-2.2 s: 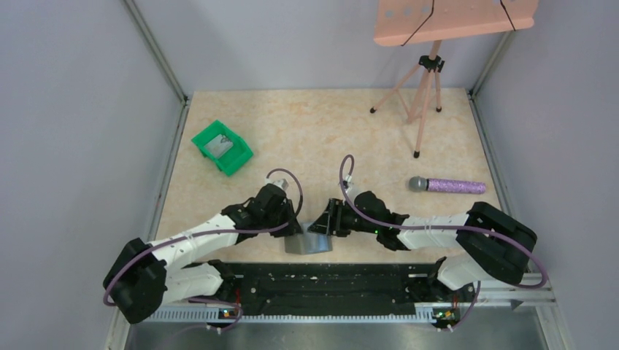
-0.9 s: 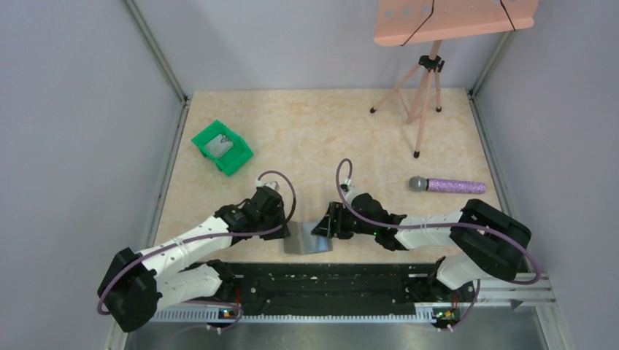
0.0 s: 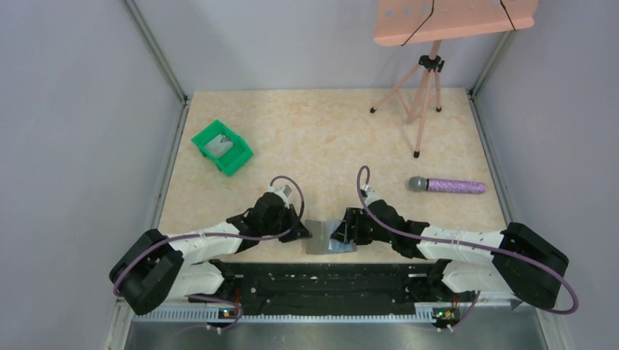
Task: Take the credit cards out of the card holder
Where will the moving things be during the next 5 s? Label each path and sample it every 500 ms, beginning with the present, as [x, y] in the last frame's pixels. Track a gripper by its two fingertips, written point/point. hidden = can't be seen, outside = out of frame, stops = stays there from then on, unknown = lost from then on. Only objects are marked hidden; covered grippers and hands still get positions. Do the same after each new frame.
robot's right gripper: [332, 236]/[343, 236] [322, 236]/[332, 236] [315, 233]/[323, 233] [316, 235]/[319, 234] [318, 239]/[320, 239] [318, 239]/[321, 239] [333, 224]/[341, 224] [339, 230]/[347, 230] [334, 229]/[342, 229] [327, 231]/[334, 232] [339, 231]/[348, 231]

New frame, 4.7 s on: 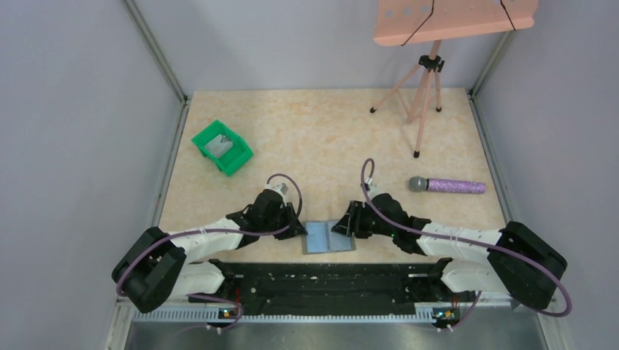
robot's right gripper: [332, 229]/[340, 230] [340, 232]/[349, 232] [340, 231]/[349, 231] [341, 231]/[349, 230] [338, 231]/[345, 230] [334, 230]/[339, 230] [324, 232]/[330, 232] stops

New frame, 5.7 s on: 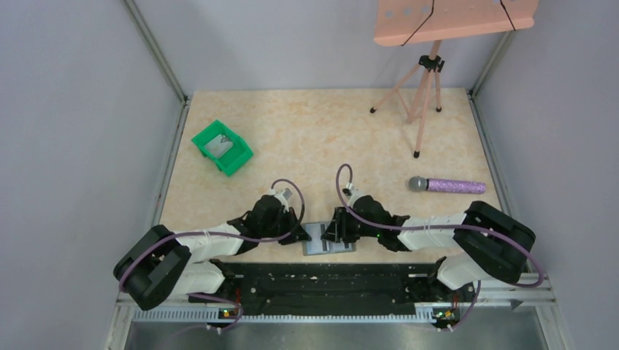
grey credit card with black stripe: [319, 238] [317, 238] [319, 237] [326, 235] [331, 233] [332, 228] [329, 220] [329, 215] stops
robot's left gripper: [310, 238]/[310, 238] [310, 238]/[310, 238] [310, 238]/[310, 238] [309, 237]/[309, 237] [305, 230]/[310, 230] [310, 215]/[317, 218] [316, 218]/[321, 230] [322, 216]/[326, 229] [322, 217]/[327, 230] [321, 220]/[325, 232] [321, 220]/[321, 220]
robot's right gripper: [322, 237]/[329, 236] [319, 236]/[325, 236] [326, 237]/[326, 237] [331, 235]/[331, 235] [339, 233]/[339, 233] [338, 227]/[338, 227] [335, 219]/[335, 219] [335, 215]/[335, 215] stops

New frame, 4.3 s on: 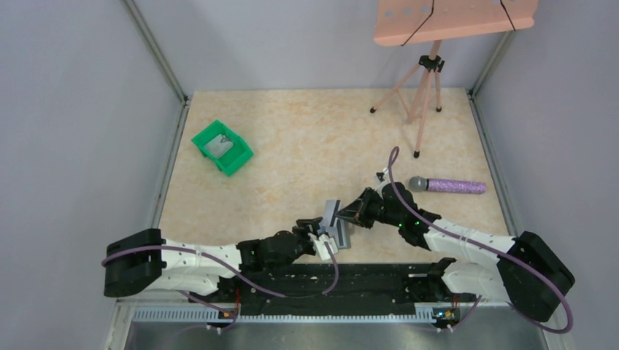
grey credit card with black stripe: [331, 214] [330, 213] [329, 207] [314, 184] [271, 162] [223, 142] [215, 142] [218, 143] stops
robot's left gripper: [321, 218]/[326, 231] [322, 220]/[323, 225] [320, 213]/[320, 213] [320, 202]/[320, 202] [268, 171]/[268, 171] [220, 138]/[220, 138] [212, 139]/[212, 139] [214, 137]/[214, 137] [214, 141]/[214, 141] [212, 142]/[214, 139] [206, 137]/[210, 133]
robot's right gripper: [336, 214]/[336, 214] [335, 213]/[335, 213] [338, 206]/[343, 211] [355, 201]/[362, 201] [356, 207]/[365, 206] [352, 210]/[370, 210] stops

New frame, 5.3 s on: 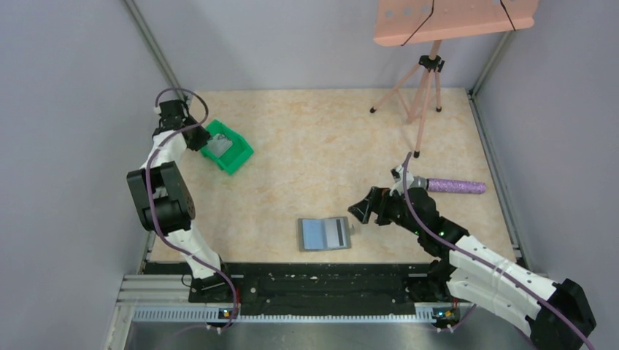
grey card holder with blue sleeves: [324, 234] [324, 234] [324, 234] [324, 234] [324, 234] [323, 234] [330, 235] stops
robot's left gripper: [207, 142]/[211, 137] [254, 138]/[259, 136] [310, 196]/[315, 195] [324, 223]/[328, 222] [325, 233]/[329, 232] [321, 232]/[328, 232] [323, 232]/[331, 232] [329, 236]/[336, 236] [332, 234]/[339, 234] [335, 235]/[342, 234] [337, 236]/[343, 236]
robot's right gripper: [350, 208]/[368, 206] [347, 215]/[360, 215] [349, 227]/[354, 227] [344, 227]/[348, 227] [338, 229]/[343, 230] [343, 231]/[345, 231] [359, 235]/[360, 235] [355, 231]/[358, 232] [352, 233]/[357, 234] stops

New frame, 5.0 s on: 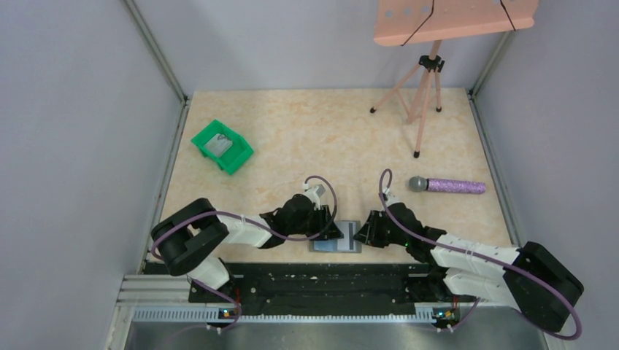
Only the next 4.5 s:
robot's left gripper: [337, 236]/[343, 236] [336, 236]/[343, 236] [337, 237]/[342, 236] [337, 238]/[337, 238] [337, 232]/[337, 232] [332, 233]/[332, 233] [330, 235]/[330, 235] [327, 235]/[332, 235] [328, 237]/[335, 236] [330, 237]/[337, 236]

